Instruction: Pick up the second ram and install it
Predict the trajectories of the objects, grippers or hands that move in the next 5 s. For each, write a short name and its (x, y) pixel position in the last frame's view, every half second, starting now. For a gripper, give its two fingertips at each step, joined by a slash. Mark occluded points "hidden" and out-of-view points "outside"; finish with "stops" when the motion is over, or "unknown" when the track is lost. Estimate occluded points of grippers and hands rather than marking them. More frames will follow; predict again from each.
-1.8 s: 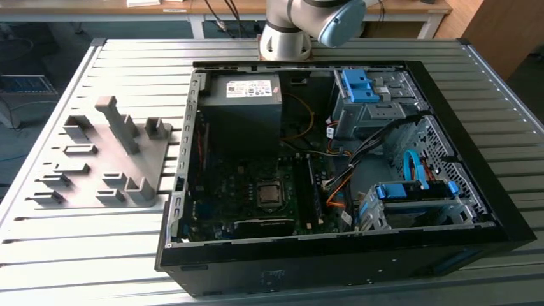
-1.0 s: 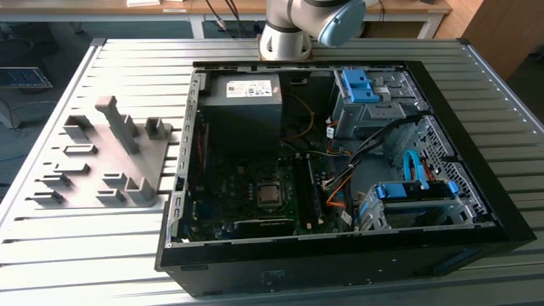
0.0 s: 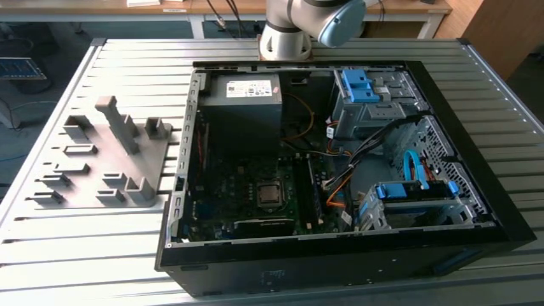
blue RAM stick: (15, 68) (14, 64) (12, 59) (10, 54) (9, 49) (8, 44) (6, 39) (5, 36) (5, 35) (10, 34) (17, 33)

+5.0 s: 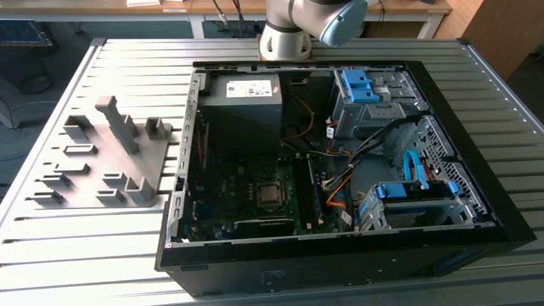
blue RAM stick: (17, 33) (35, 40) (52, 47) (70, 54) (88, 60) (109, 65) (130, 71) (152, 77) (172, 81) (191, 86) (210, 91)
gripper: outside (19, 45)/(17, 47) (46, 52)/(44, 54) (70, 58)/(69, 60) (94, 64)/(93, 66) (117, 70)/(116, 72) (138, 76)/(137, 78) (158, 81)/(158, 83) (178, 86)/(177, 88) (196, 91)/(196, 93) (214, 96)/(214, 98)

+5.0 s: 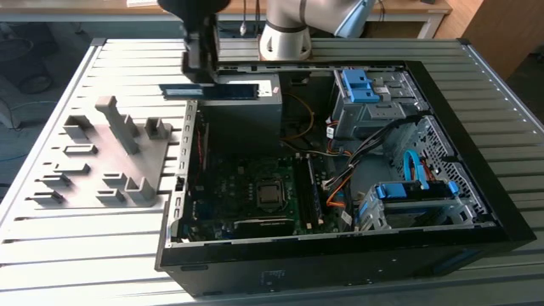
blue RAM stick: (210, 91) (223, 97) (236, 103) (249, 108) (262, 114) (273, 122) (282, 132) (290, 140) (293, 145) (296, 149) (296, 149)
gripper: (214, 96)/(214, 98) (231, 100)/(231, 102) (248, 104)/(247, 106) (262, 110)/(262, 111) (268, 118)/(268, 120) (276, 126)/(277, 128) (283, 135)/(283, 137) (290, 143)/(291, 145) (294, 150)/(295, 152) stops

